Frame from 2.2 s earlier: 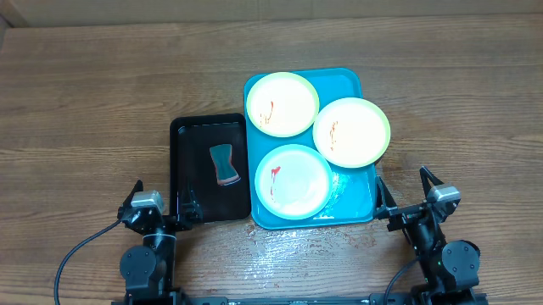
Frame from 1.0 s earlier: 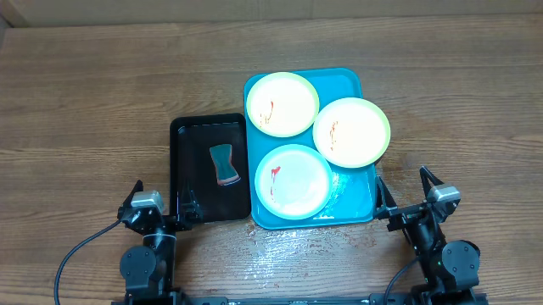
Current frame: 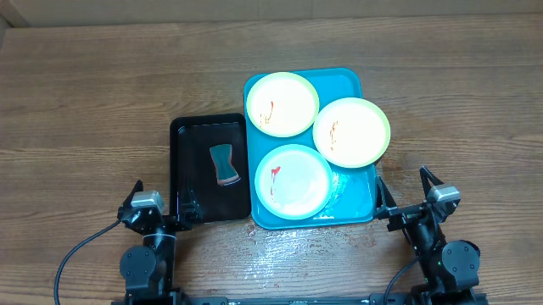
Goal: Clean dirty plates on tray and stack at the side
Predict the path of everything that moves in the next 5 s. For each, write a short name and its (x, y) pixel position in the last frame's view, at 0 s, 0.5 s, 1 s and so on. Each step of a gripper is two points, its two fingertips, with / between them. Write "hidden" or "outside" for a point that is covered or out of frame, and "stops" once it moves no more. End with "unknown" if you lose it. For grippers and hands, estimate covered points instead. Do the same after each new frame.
green and orange sponge: (224, 164) (224, 164) (224, 164) (224, 164) (224, 164) (224, 164) (224, 164) (224, 164) (223, 169) (214, 155) (230, 138)
robot's left gripper: (141, 183)/(185, 177) (141, 183)/(184, 177) (141, 182)/(184, 176) (138, 177)/(183, 172) (136, 161)/(183, 157) (151, 126)/(195, 117) (177, 151)/(207, 143) (208, 161)/(227, 153) (218, 166)/(218, 166) (211, 145)/(211, 145) (212, 123)/(213, 123)
robot's right gripper: (378, 177)/(419, 169) (378, 177)/(419, 169) (378, 177)/(419, 169) (378, 177)/(420, 169) (392, 163)/(439, 155) (380, 132)/(427, 131) (348, 151)/(384, 155) (327, 179)/(359, 181) (330, 181)/(361, 186) (328, 186)/(348, 187) (338, 179)/(339, 179)

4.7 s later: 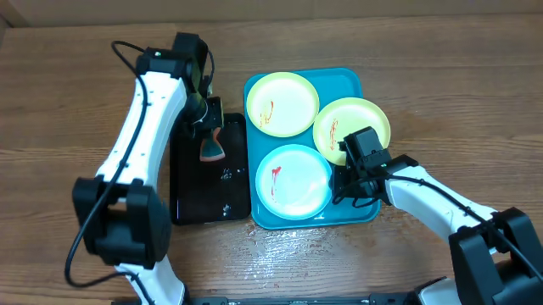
light blue plate: (294, 181) (300, 183) (301, 183) (301, 182) (300, 181) (300, 181) (298, 176) (300, 173) stops
yellow plate: (351, 132) (354, 129) (354, 128) (355, 128) (356, 127) (356, 127) (356, 126) (358, 124) stops
green and orange sponge: (211, 144) (243, 134) (274, 164) (280, 174) (287, 178) (287, 185) (277, 174) (300, 166) (299, 180) (285, 178) (283, 167)
robot's left gripper: (208, 135)/(209, 135) (244, 122)/(244, 122) (288, 159)/(288, 159) (272, 165)/(272, 165) (291, 172)/(292, 172) (293, 182)/(293, 182) (267, 165)/(267, 165) (305, 156)/(305, 156) (304, 180)/(304, 180) (274, 168)/(275, 168) (277, 156)/(277, 156)

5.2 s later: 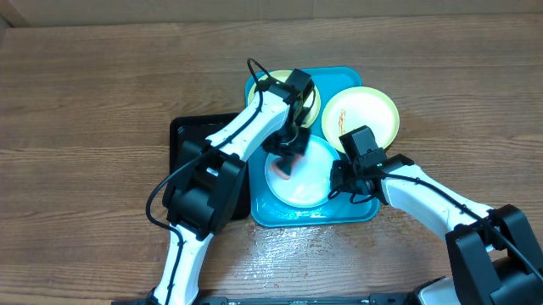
light blue plate: (303, 171) (303, 171) (303, 171) (303, 171) (303, 171) (312, 183) (284, 167) (233, 144) stops
green and orange sponge: (286, 164) (314, 185) (287, 181) (272, 164) (209, 139) (204, 181) stops
robot's left gripper: (294, 157)/(294, 157) (315, 176)/(315, 176) (282, 177)/(283, 178) (264, 153)/(265, 154) (202, 129)/(202, 129) (196, 171)/(205, 169) (159, 144)/(190, 131) (141, 121)/(181, 103) (141, 122)/(181, 104) (138, 124)/(178, 106) (137, 124)/(179, 106)
robot's right gripper: (341, 180)/(342, 180) (342, 180)/(342, 180) (342, 180)/(342, 180) (342, 180)/(342, 180) (342, 180)/(342, 180) (352, 190)/(352, 190) (328, 140)/(328, 140) (278, 135)/(278, 135) (268, 142)/(268, 142) stops

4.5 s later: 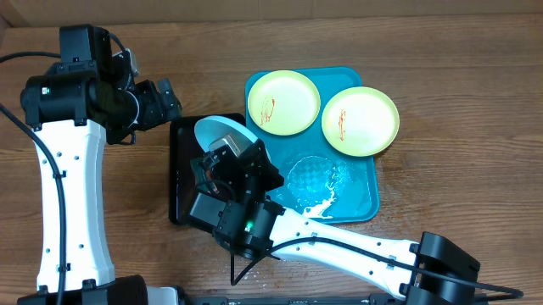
light blue plate: (232, 147) (232, 147) (232, 147) (225, 152) (289, 121) (411, 102) (441, 148) (420, 151) stops
yellow plate: (361, 121) (361, 121) (361, 121) (361, 121) (361, 121) (361, 121) (360, 121) (360, 123) (360, 126) (360, 130) (341, 148)
robot's right gripper: (265, 144)/(265, 144) (265, 144)/(265, 144) (265, 144)/(265, 144) (260, 147)/(260, 147) (313, 96)/(313, 96) (490, 128)/(490, 128) (456, 183)/(456, 184) (428, 142)/(448, 157) (388, 113)/(407, 118) (397, 136)/(397, 136) (357, 167)/(357, 167)

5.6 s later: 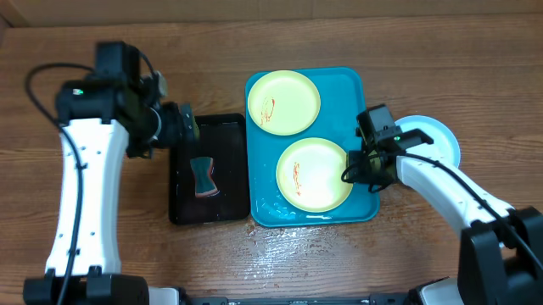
green and orange sponge: (204, 177) (204, 179) (204, 181) (203, 183) (203, 186) (210, 149) (244, 124) (262, 141) (280, 158) (298, 162) (307, 178)
robot's left gripper: (158, 143)/(197, 131) (184, 168)/(206, 162) (202, 175)/(203, 174) (192, 175)/(210, 170) (201, 187)/(201, 186) (205, 129)/(205, 129) (246, 117)/(246, 117) (302, 141)/(302, 141) (298, 161)/(299, 161) (288, 158)/(289, 158) (320, 182)/(321, 182)
robot's right gripper: (349, 174)/(366, 176) (353, 169)/(362, 170) (352, 173)/(358, 174) (352, 174)/(358, 175) (355, 172)/(361, 173) (365, 159)/(374, 161) (346, 174)/(355, 175) (348, 174)/(348, 174) stops

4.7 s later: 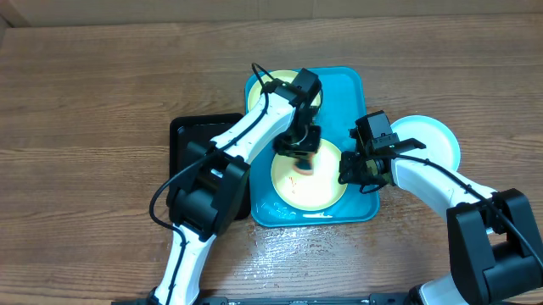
green and orange sponge: (305, 160) (308, 190) (281, 170) (294, 155) (328, 176) (283, 172) (310, 168) (307, 188) (277, 165) (247, 143) (222, 160)
robot's left gripper: (310, 158)/(311, 158) (305, 188)/(305, 188) (272, 168)/(273, 168) (298, 151)/(298, 151) (328, 176)/(328, 176) (279, 168)/(279, 168) (312, 166)/(312, 166) (305, 186)/(305, 186) (272, 171)/(273, 171) (252, 140)/(252, 139) (208, 154)/(209, 154)

